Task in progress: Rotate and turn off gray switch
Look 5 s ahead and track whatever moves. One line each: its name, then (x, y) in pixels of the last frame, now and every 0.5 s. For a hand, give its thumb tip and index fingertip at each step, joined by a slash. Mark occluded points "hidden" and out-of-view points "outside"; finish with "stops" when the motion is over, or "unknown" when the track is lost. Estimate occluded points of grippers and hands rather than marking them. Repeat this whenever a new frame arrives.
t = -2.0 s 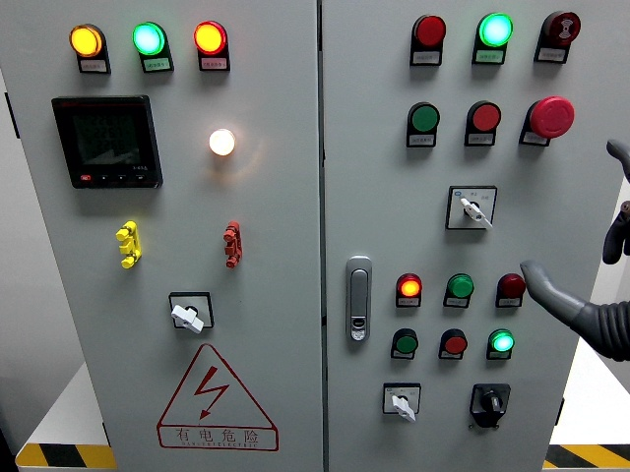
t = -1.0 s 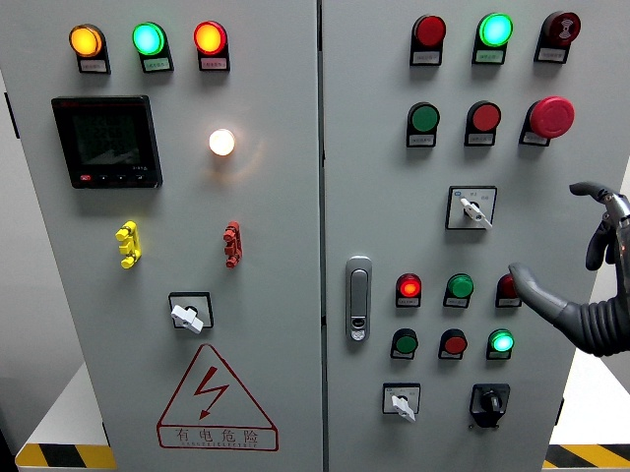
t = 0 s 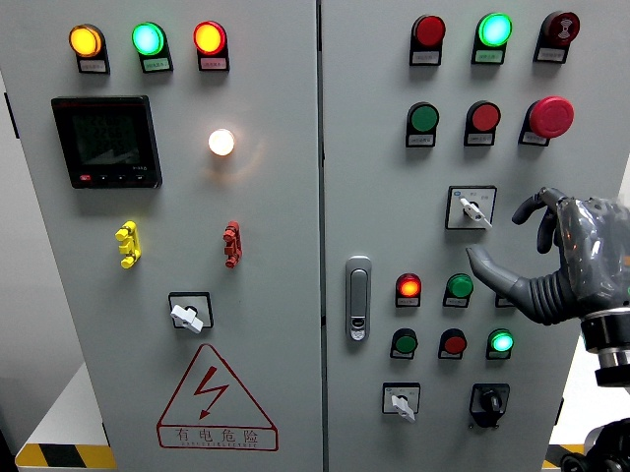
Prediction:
gray robot hand: (471, 250)/(517, 220) (459, 240)/(499, 217) (459, 232)/(491, 217) (458, 224)/(487, 213) (458, 223)/(486, 216) (460, 218)/(487, 217) (459, 214)/(486, 215) (459, 216)/(488, 217) (461, 214)/(489, 218) stops

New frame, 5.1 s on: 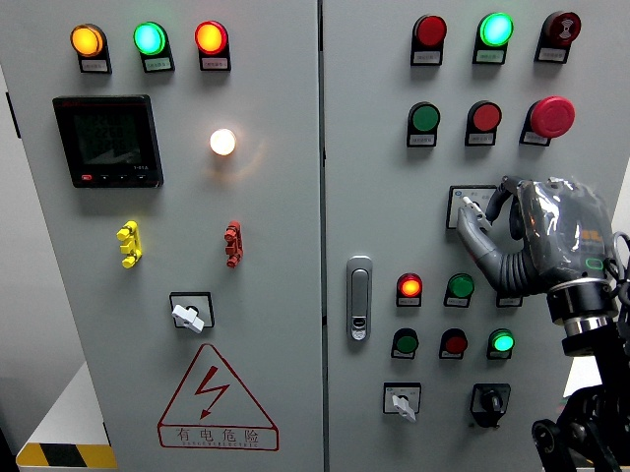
gray robot hand: (463, 210)/(490, 218) (464, 209)/(491, 219) (466, 208)/(491, 220) (466, 208)/(490, 222) (468, 208)/(490, 223) (468, 208)/(491, 224) (468, 208)/(490, 226) (468, 208)/(487, 229) (470, 209)/(489, 231) (482, 213)/(498, 219) (496, 232)/(519, 201)

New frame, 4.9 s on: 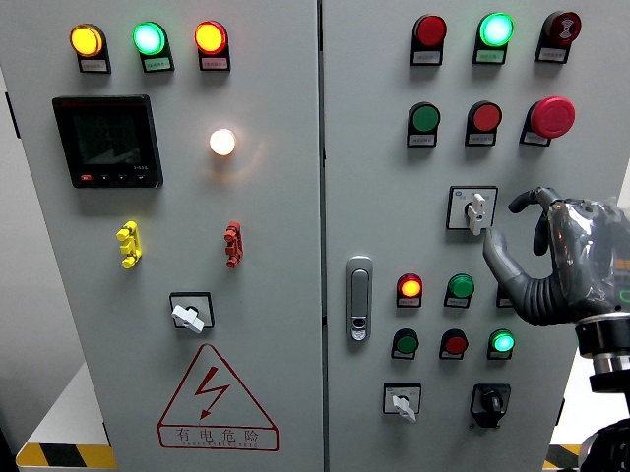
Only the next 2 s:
gray robot hand: (491, 231)/(512, 208) (513, 237)/(548, 169) (539, 235)/(595, 147) (530, 251)/(585, 165) (511, 274)/(578, 179)

